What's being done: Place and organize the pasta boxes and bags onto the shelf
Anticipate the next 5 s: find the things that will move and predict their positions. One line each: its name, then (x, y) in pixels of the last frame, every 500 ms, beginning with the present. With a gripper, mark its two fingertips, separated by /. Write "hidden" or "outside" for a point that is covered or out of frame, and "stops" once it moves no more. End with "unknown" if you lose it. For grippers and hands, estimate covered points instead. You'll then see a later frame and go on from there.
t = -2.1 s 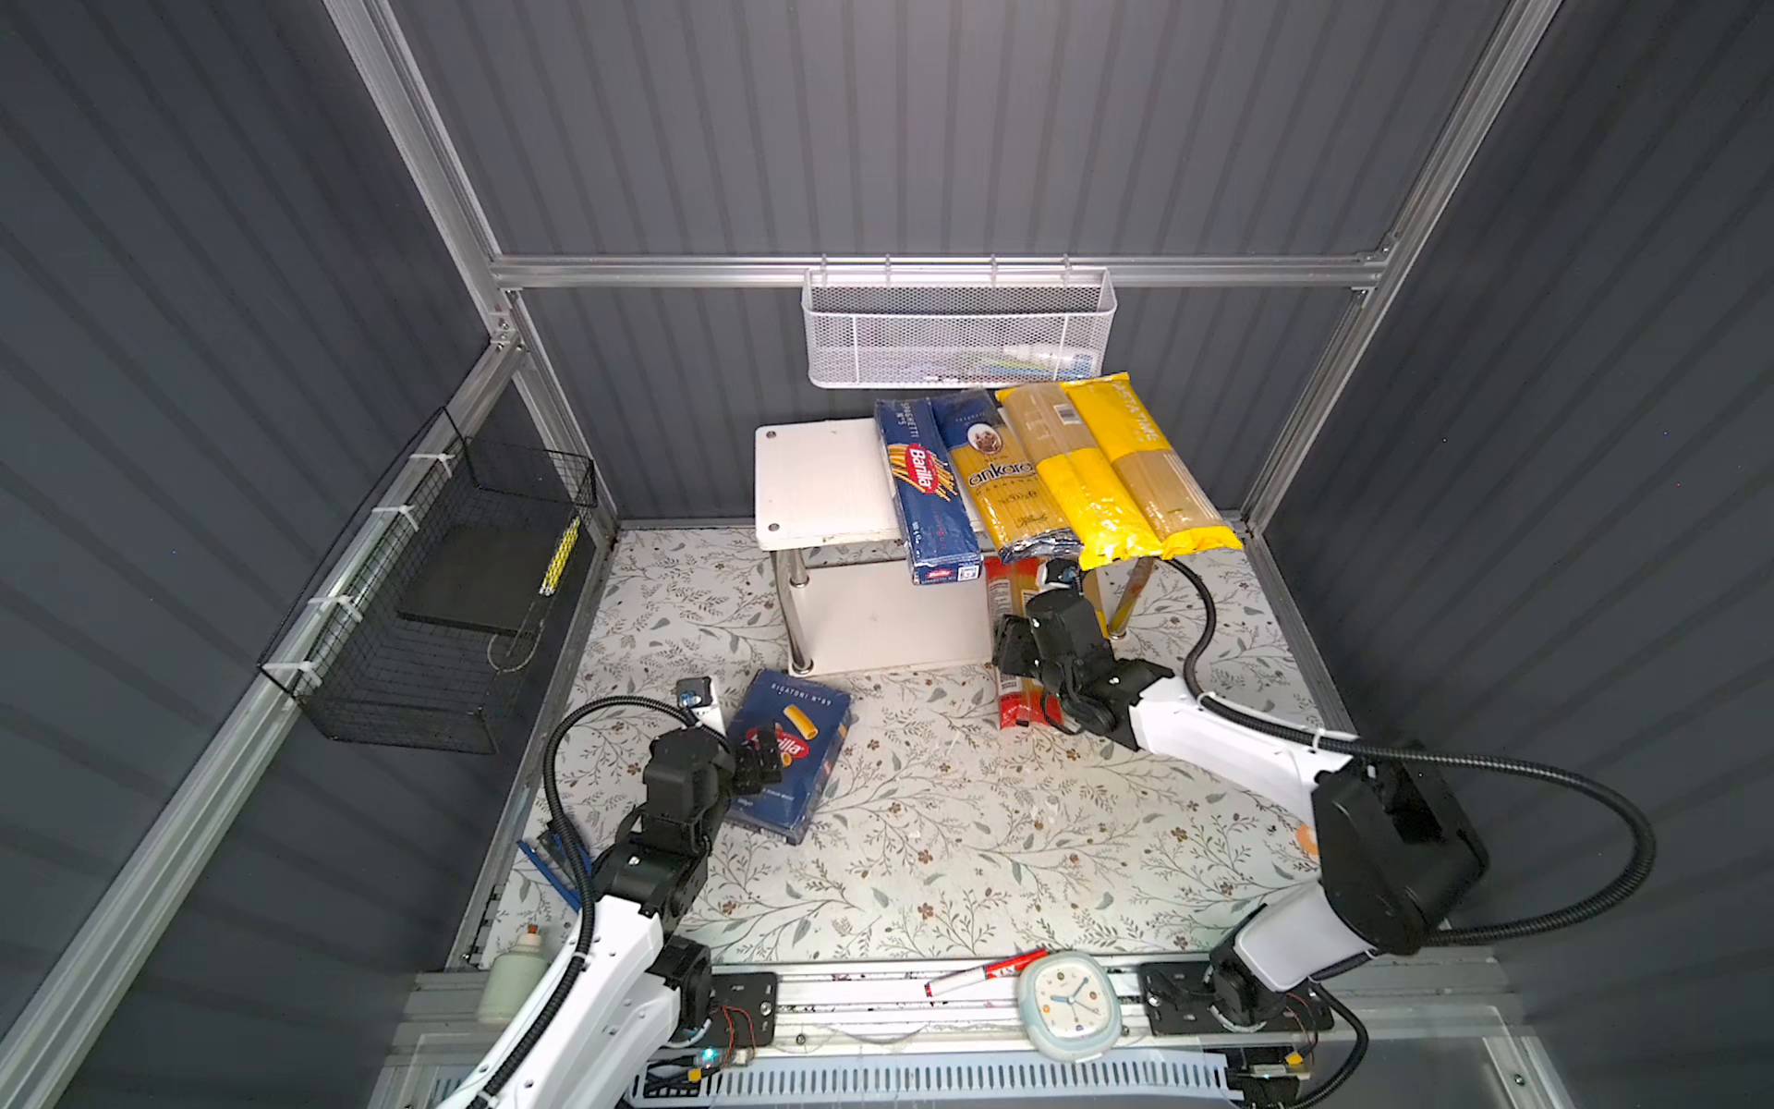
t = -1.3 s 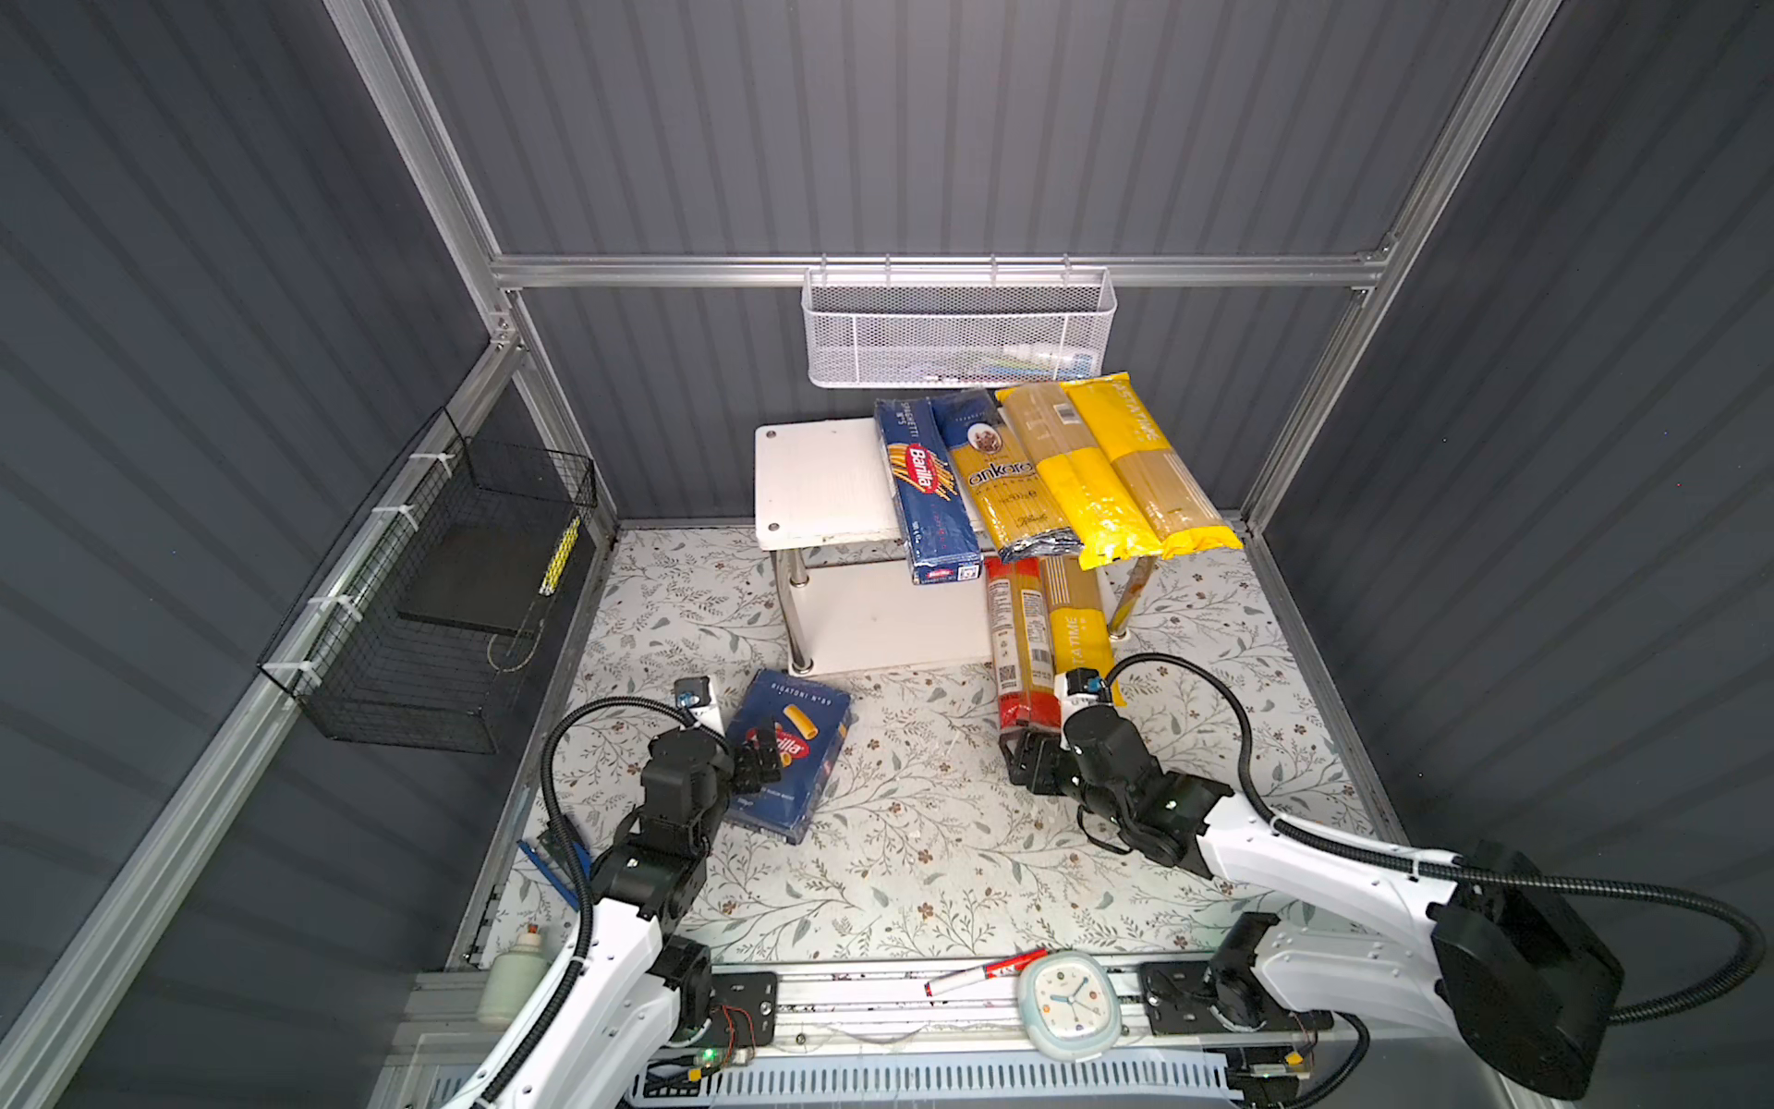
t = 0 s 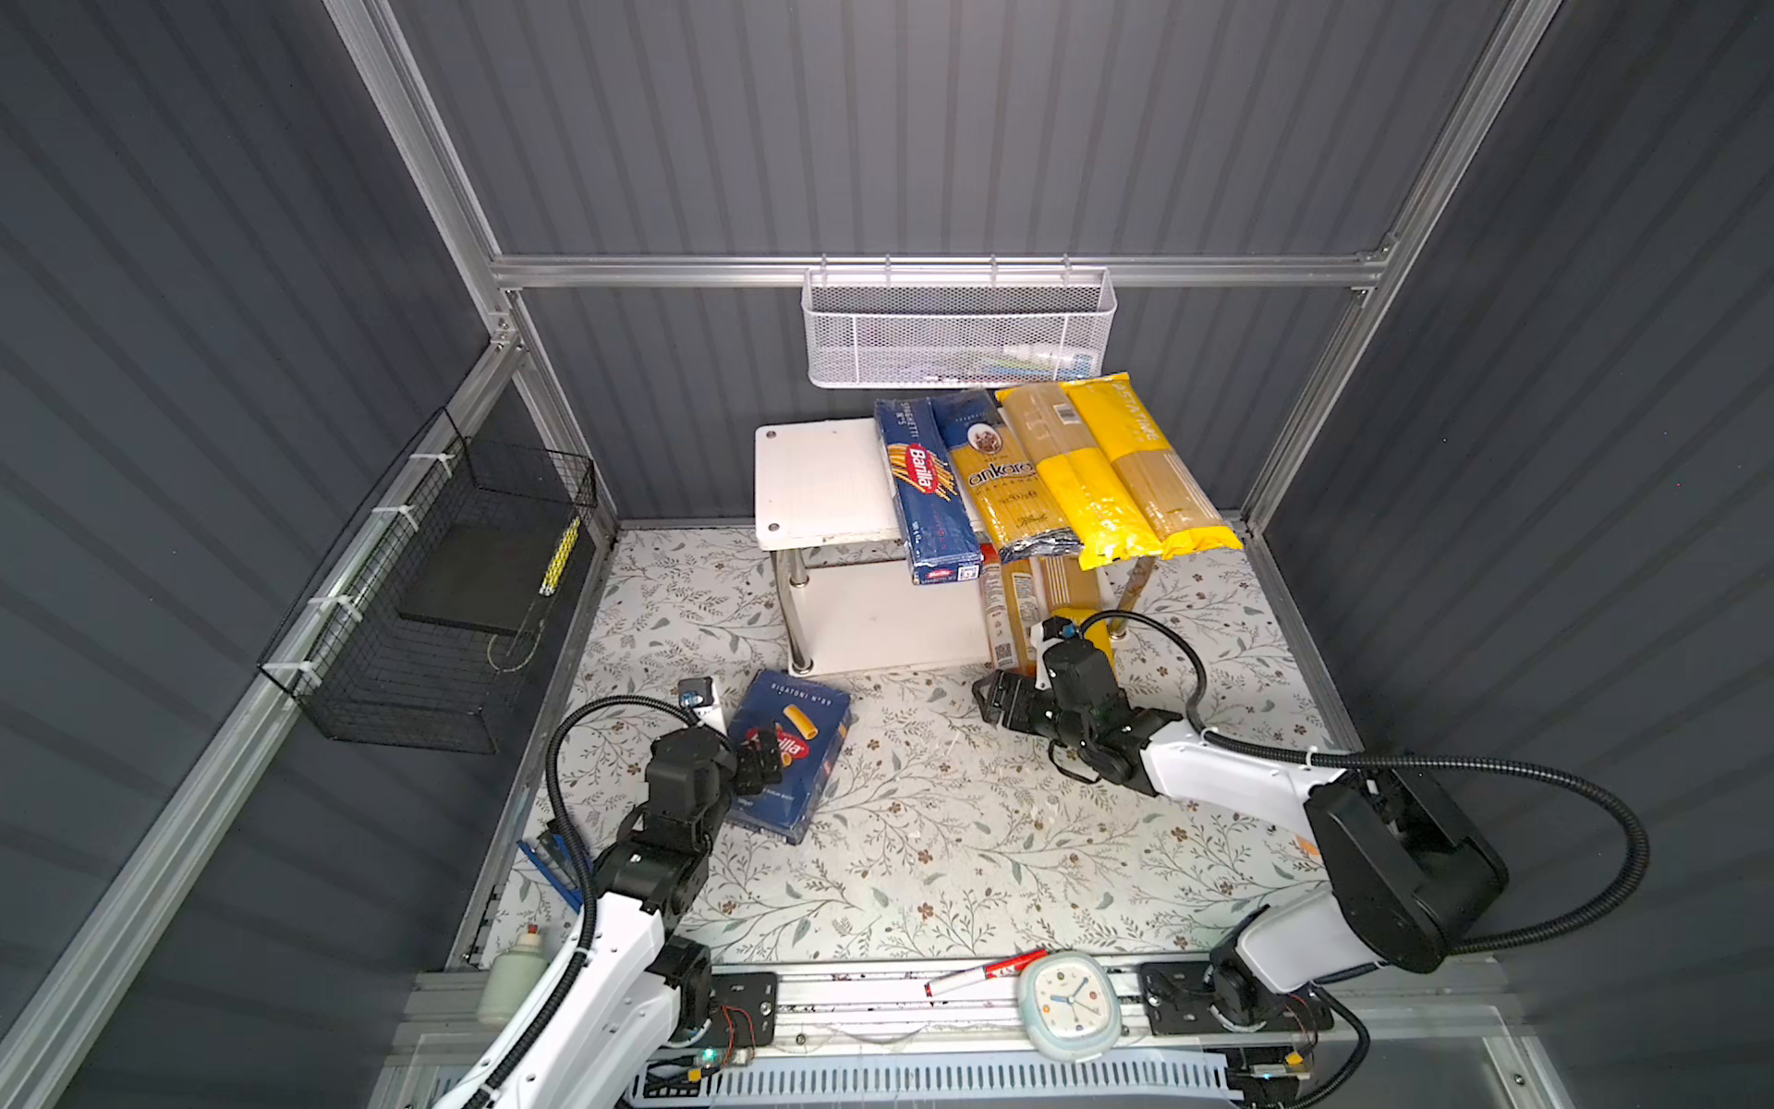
wide blue Barilla pasta box: (779, 754) (779, 754) (779, 754) (781, 754) (794, 754) (847, 754) (910, 756) (926, 762) stops
robot's left gripper: (698, 726)/(771, 721) (700, 731)/(773, 725) (701, 701)/(774, 689) (684, 731)/(752, 706) (723, 745)/(785, 722) (781, 776)/(841, 759) (876, 797)/(944, 810) (782, 750)/(855, 753) (798, 687)/(865, 697) (816, 685)/(875, 696) (829, 684)/(885, 698)
robot's right gripper: (974, 688)/(1020, 698) (975, 698)/(1025, 703) (930, 782)/(980, 766) (918, 793)/(965, 777) (959, 792)/(1011, 779) (953, 803)/(1009, 792) (962, 793)/(1018, 792) (979, 811)/(1033, 818) (950, 819)/(1004, 826) (955, 788)/(1006, 803) (957, 784)/(1008, 798)

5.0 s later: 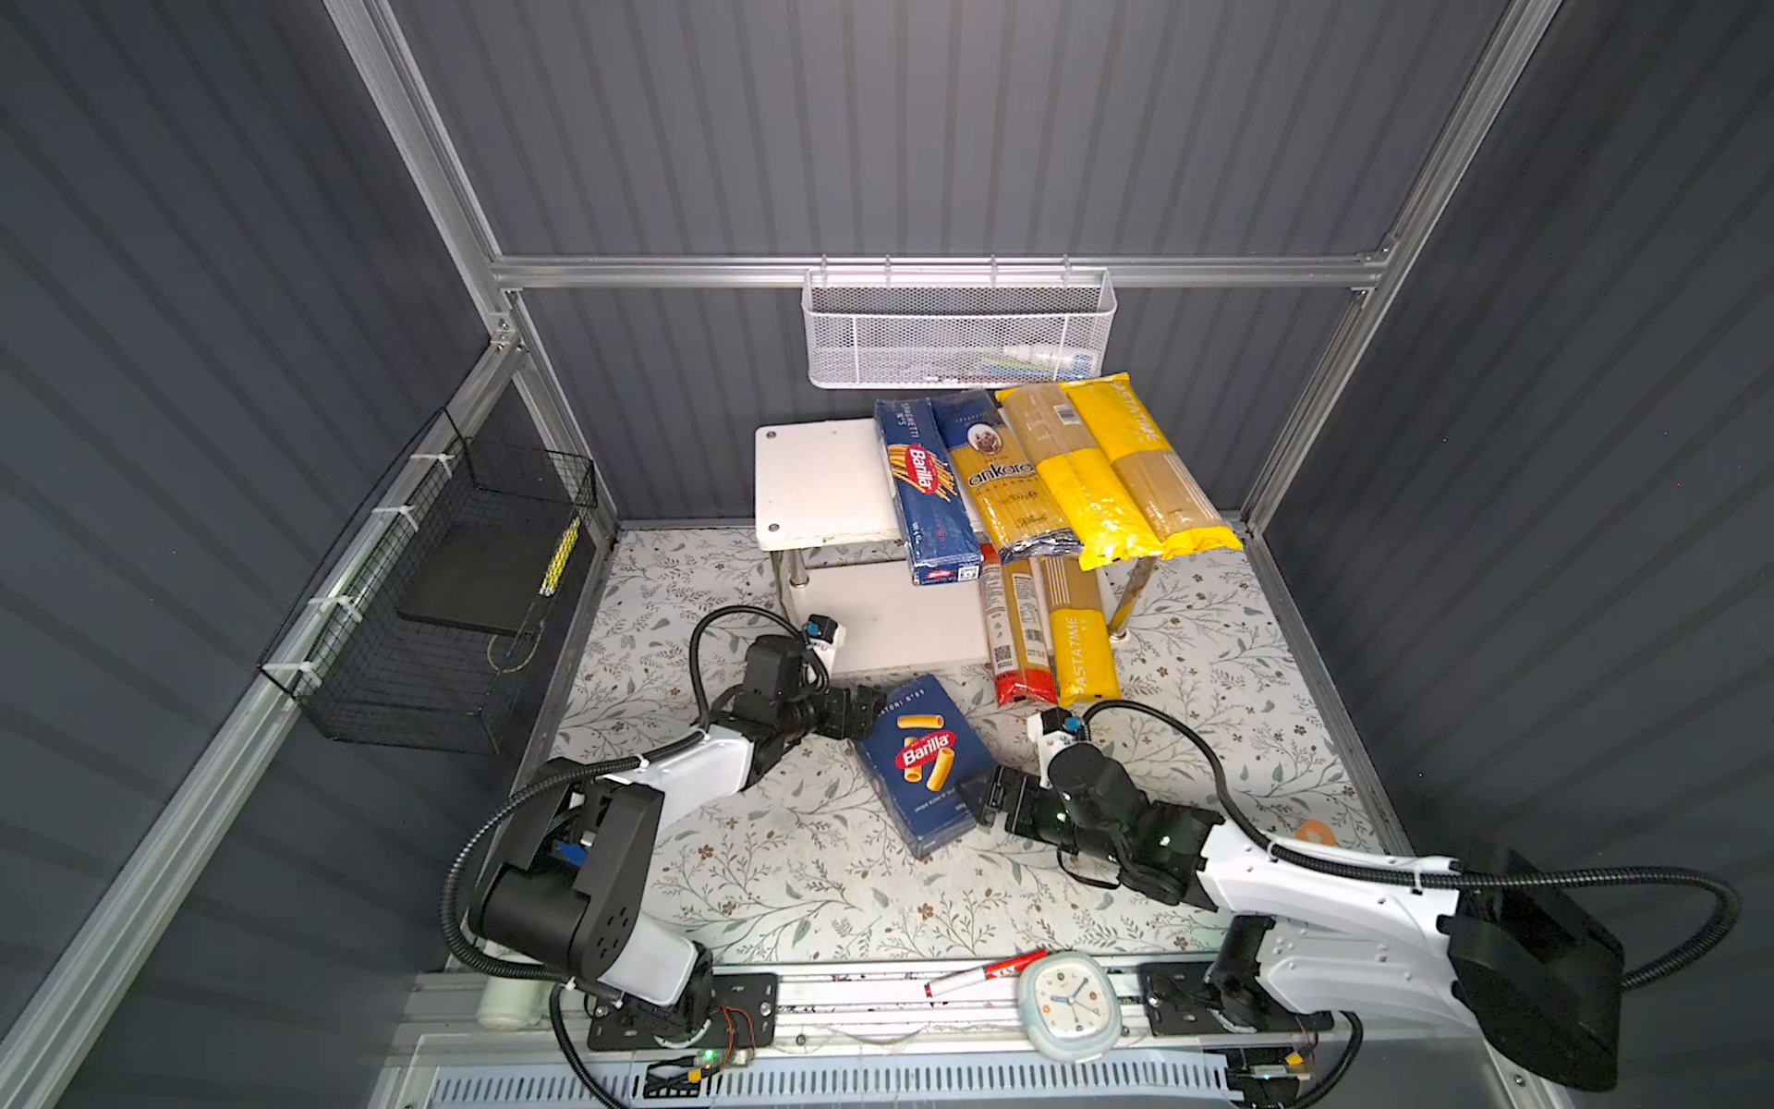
wide blue Barilla pasta box: (926, 762) (925, 763) (920, 768) (911, 777) (909, 779) (909, 779) (909, 779) (909, 779) (906, 774) (913, 751) (918, 724)
robot's left gripper: (829, 684)/(885, 698) (856, 710)/(904, 726) (841, 751)/(889, 764) (819, 776)/(876, 784) (813, 774)/(872, 777) (833, 775)/(886, 784) (830, 776)/(885, 783) (839, 775)/(892, 783) (841, 771)/(895, 776) (849, 740)/(902, 745) (850, 723)/(905, 727)
robot's right gripper: (957, 784)/(1008, 798) (954, 781)/(1006, 795) (951, 742)/(1005, 756) (933, 721)/(990, 729) (967, 792)/(1022, 792) (948, 802)/(1004, 805) (937, 799)/(992, 802) (925, 793)/(975, 796) (923, 787)/(972, 791) (930, 769)/(980, 772) (932, 729)/(984, 732)

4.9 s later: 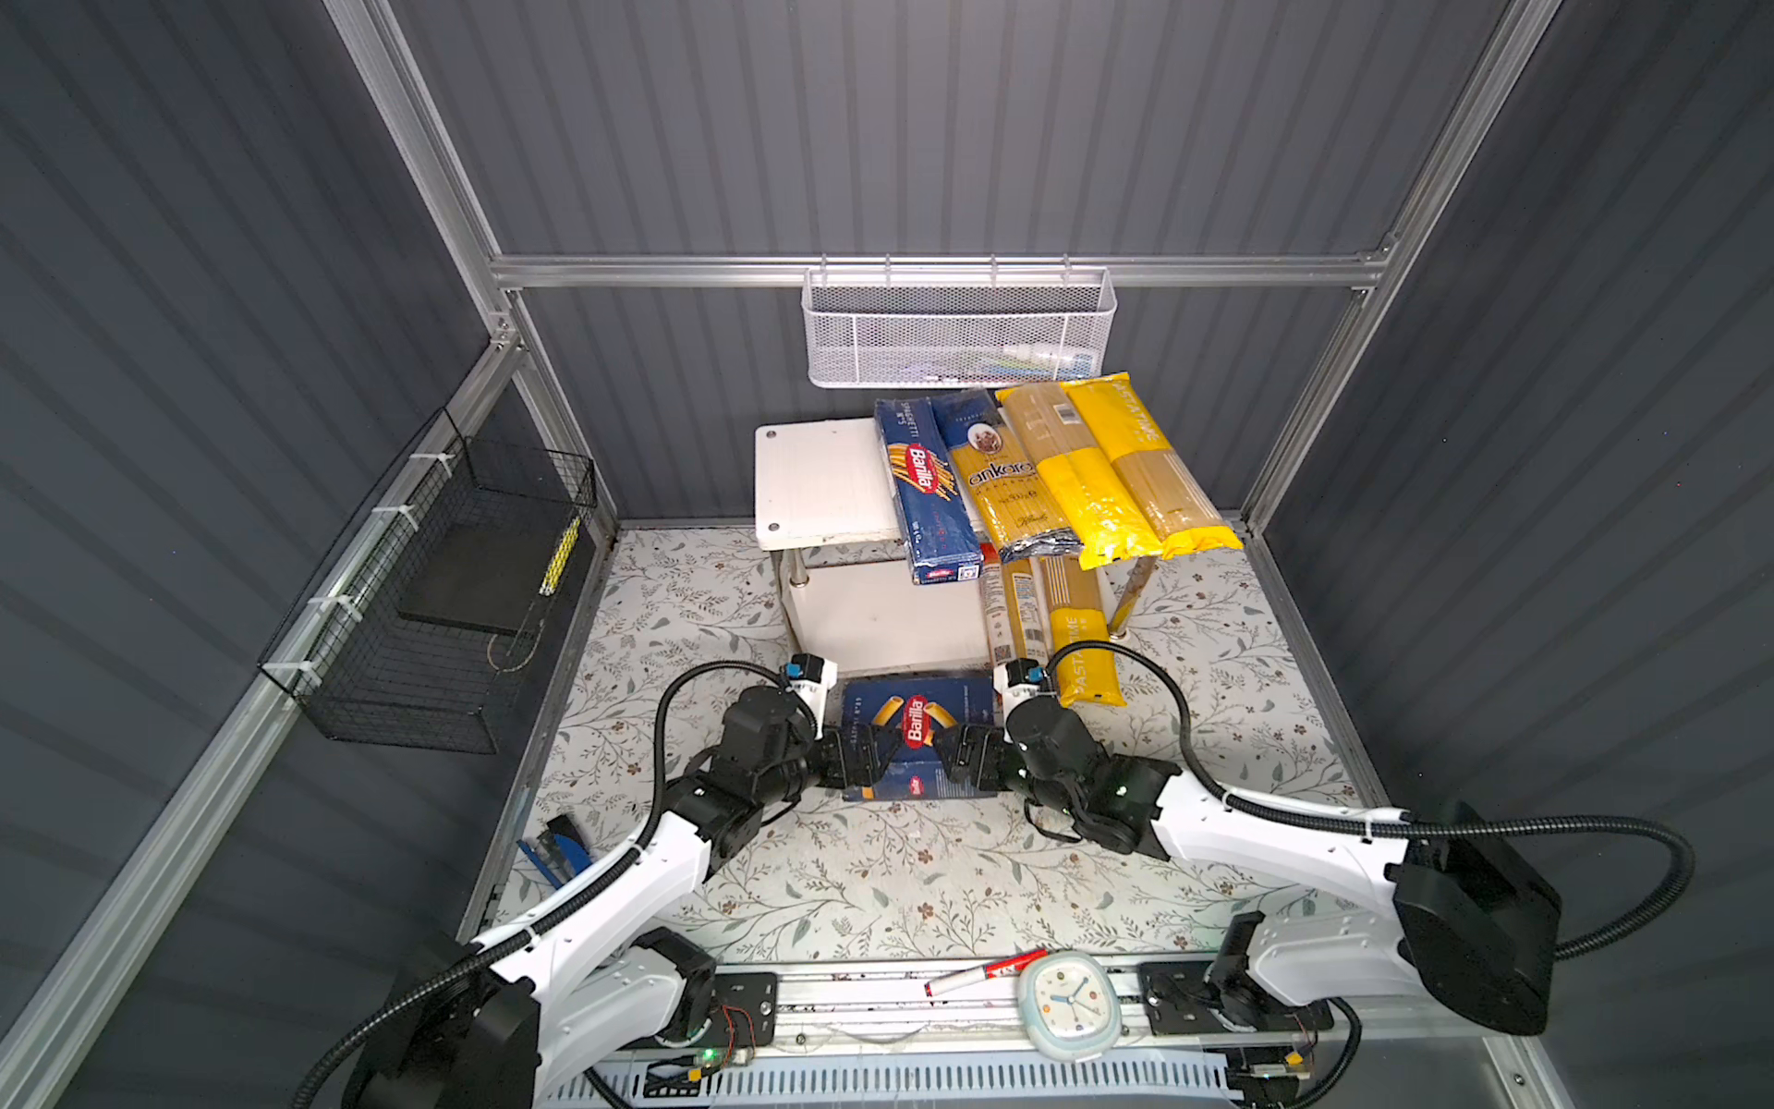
wide blue Barilla pasta box: (918, 735) (918, 707) (919, 690) (918, 670) (915, 647) (917, 633) stops
robot's left gripper: (849, 734)/(903, 737) (850, 692)/(908, 698) (851, 670)/(911, 678) (853, 645)/(914, 653) (851, 620)/(914, 629) (849, 630)/(911, 637) (848, 612)/(911, 619) (846, 601)/(911, 607) (840, 598)/(905, 605) (821, 626)/(890, 634) (778, 699)/(849, 703)
robot's right gripper: (932, 740)/(983, 742) (932, 698)/(984, 702) (929, 674)/(980, 682) (928, 650)/(976, 661) (927, 634)/(975, 643) (922, 600)/(969, 610) (923, 589)/(968, 601) (935, 598)/(978, 617) (946, 600)/(989, 620) (952, 658)/(997, 669) (919, 704)/(966, 703)

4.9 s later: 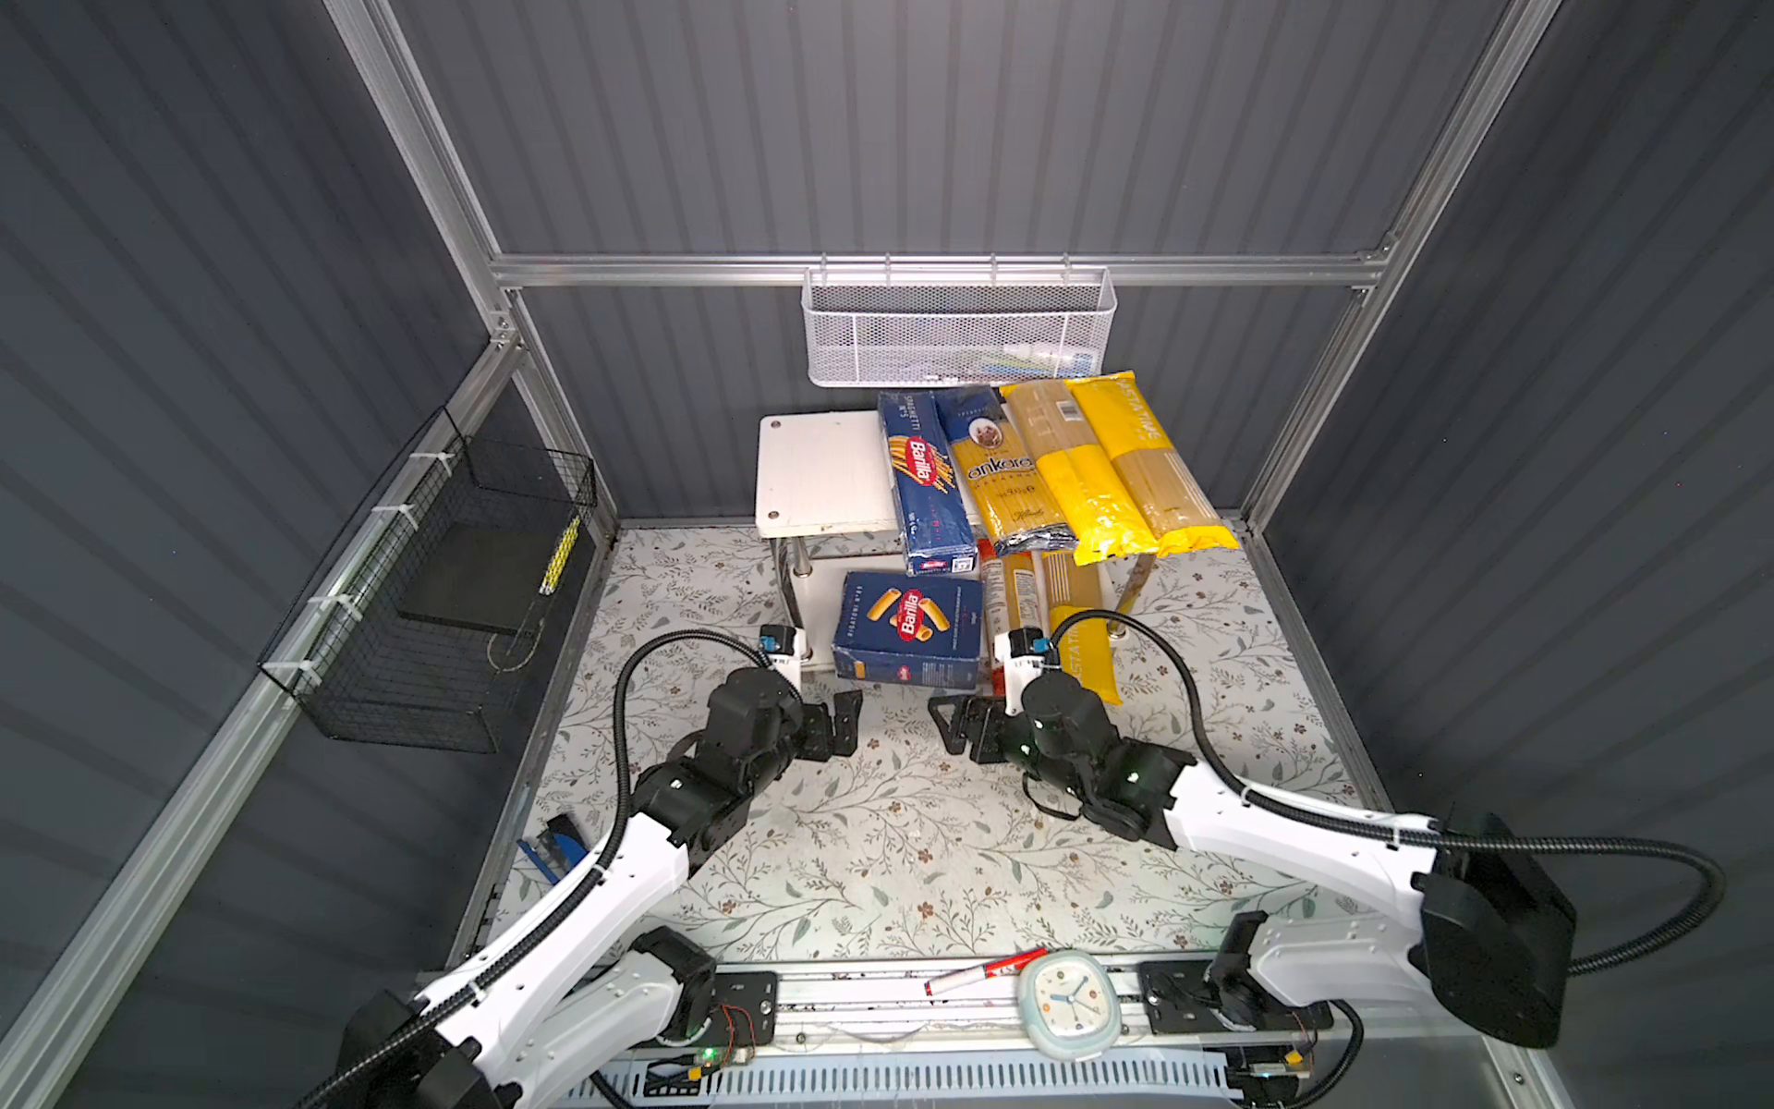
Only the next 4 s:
robot's left gripper: (788, 690)/(858, 696) (744, 742)/(818, 742) (737, 749)/(811, 746) (729, 742)/(804, 739) (704, 722)/(780, 714) (655, 713)/(725, 689) (652, 690)/(719, 671) (684, 682)/(748, 675) (688, 678)/(753, 672)
robot's right gripper: (931, 705)/(977, 704) (885, 677)/(929, 678) (853, 664)/(896, 665) (862, 647)/(904, 650) (900, 652)/(946, 654) (1055, 674)/(1116, 684) (1197, 691)/(1265, 727) (1173, 675)/(1240, 693) (1137, 663)/(1202, 661)

